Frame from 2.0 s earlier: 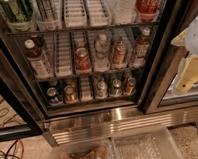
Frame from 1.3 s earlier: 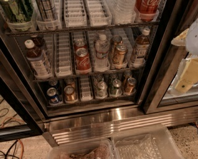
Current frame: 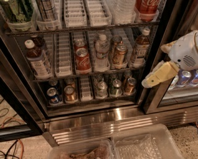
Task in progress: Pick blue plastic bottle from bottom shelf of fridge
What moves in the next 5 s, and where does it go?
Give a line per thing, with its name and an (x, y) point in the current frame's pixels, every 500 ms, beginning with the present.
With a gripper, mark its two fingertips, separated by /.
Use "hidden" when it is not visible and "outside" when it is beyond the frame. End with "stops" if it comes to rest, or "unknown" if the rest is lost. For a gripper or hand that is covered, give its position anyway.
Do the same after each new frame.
robot gripper: (144, 84)/(161, 48) (140, 83)/(161, 48) (133, 83)/(158, 52) (124, 83)/(153, 58) (114, 84)/(148, 64) (114, 83)/(148, 67) (114, 82)/(148, 70) (119, 79)/(156, 69) (120, 76)/(158, 67) (117, 73)/(155, 66) (116, 69)/(153, 65)

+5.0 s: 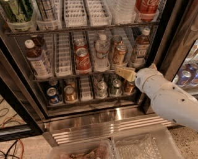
robot gripper: (116, 69)/(153, 65) (117, 68)/(149, 64) (120, 65)/(143, 62) (118, 63)/(143, 61) (121, 61)/(143, 59) (125, 60)/(145, 58) (126, 59)/(146, 58) (128, 57)/(148, 57) (129, 55)/(149, 54) (129, 53)/(149, 51) (128, 52)/(148, 50)

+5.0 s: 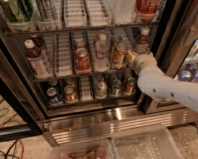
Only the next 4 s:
tea bottle with white cap: (140, 48) (139, 48) (139, 48) (138, 47) (140, 46) (141, 46) (144, 41) (146, 43) (147, 44)
robot gripper: (128, 52)/(148, 50) (128, 52)/(148, 51) (128, 52)/(147, 51) (129, 52)/(146, 51) (130, 51)/(148, 50) (131, 50)/(149, 49) (133, 47)/(152, 46) (133, 48)/(154, 48) (134, 50)/(155, 50)

